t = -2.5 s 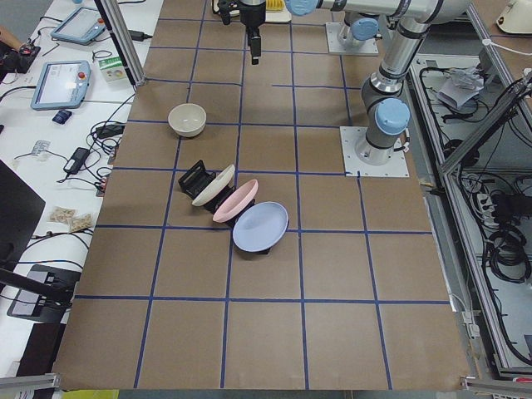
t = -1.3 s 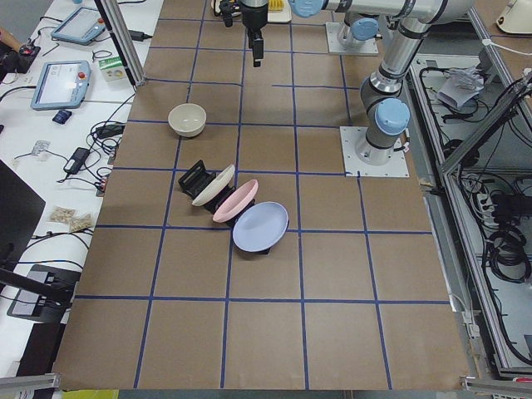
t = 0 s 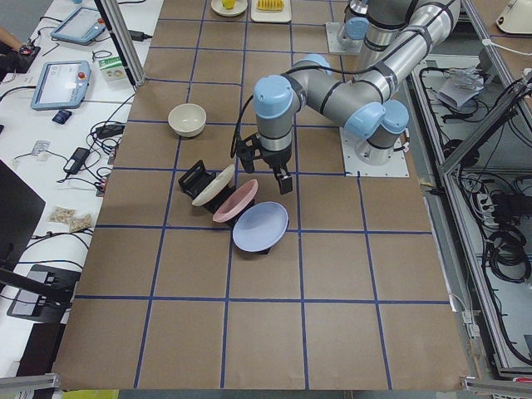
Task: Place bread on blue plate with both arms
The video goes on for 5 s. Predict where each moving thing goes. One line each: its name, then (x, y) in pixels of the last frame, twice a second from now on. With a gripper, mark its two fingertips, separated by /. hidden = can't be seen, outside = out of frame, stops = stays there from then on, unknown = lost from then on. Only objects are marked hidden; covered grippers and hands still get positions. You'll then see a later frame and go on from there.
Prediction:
blue plate: (260, 226) (260, 226) (260, 226) (260, 226) (261, 226) (266, 227) (272, 228) (275, 228) (277, 209) (280, 183) (279, 155)
left gripper: (283, 194)/(289, 190) (290, 242)/(295, 237) (288, 249)/(292, 245) (284, 251)/(289, 247) (280, 253)/(285, 249) (281, 253)/(285, 250) (281, 253)/(284, 251) (282, 253)/(285, 250) (283, 231)/(286, 229) (284, 203)/(287, 202) (281, 175)/(285, 173)

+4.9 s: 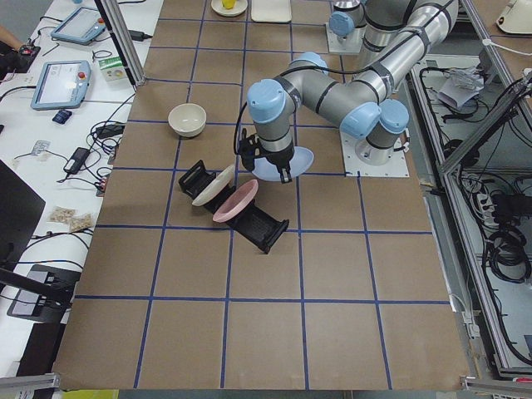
blue plate: (283, 164) (269, 130) (255, 95) (249, 79) (250, 80) stops
yellow ridged bread: hidden hidden hidden hidden hidden (259, 3) (257, 22) (255, 41) (254, 59) (258, 73) (259, 81)
left gripper: (284, 183)/(288, 181) (270, 151)/(274, 150) (255, 119)/(259, 118) (250, 102)/(253, 101) (255, 101)/(258, 98) (260, 100)/(263, 96) (255, 95)/(256, 91) (249, 91)/(250, 85) (245, 84)/(245, 78) (246, 68)/(246, 63) (245, 61)/(245, 56)
right gripper: outside outside outside outside outside (253, 6)/(253, 1) (251, 25)/(251, 20) (249, 44)/(249, 39) (248, 63)/(248, 57) (252, 76)/(252, 70) (253, 84)/(253, 78)

